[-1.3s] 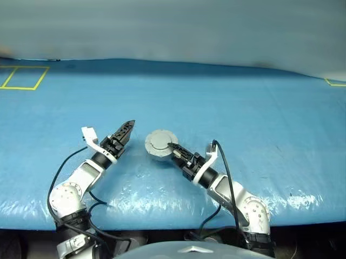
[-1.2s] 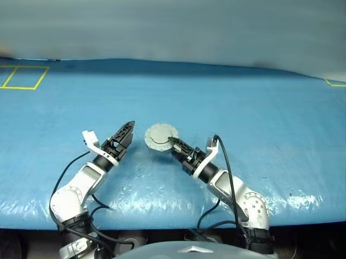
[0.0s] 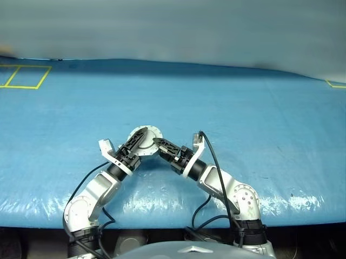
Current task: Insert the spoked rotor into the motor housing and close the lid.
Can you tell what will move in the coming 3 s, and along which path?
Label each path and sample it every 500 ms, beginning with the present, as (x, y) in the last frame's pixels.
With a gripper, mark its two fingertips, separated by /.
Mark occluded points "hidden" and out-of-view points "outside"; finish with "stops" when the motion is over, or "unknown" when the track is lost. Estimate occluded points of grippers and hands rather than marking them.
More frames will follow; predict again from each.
round gray motor housing: (145, 141) (143, 140) (141, 124) (146, 115) (150, 112) (143, 118) (145, 117)
left gripper: (147, 127)/(144, 142) (146, 129)/(143, 141) (143, 113)/(141, 125) (149, 104)/(147, 115) (153, 101)/(151, 111) (141, 119)/(134, 125) (135, 146)/(115, 140)
right gripper: (153, 139)/(155, 149) (161, 134)/(163, 142) (167, 148)/(184, 141) (168, 153)/(188, 141) (166, 154)/(186, 142) (163, 156)/(182, 143) (165, 158)/(185, 146)

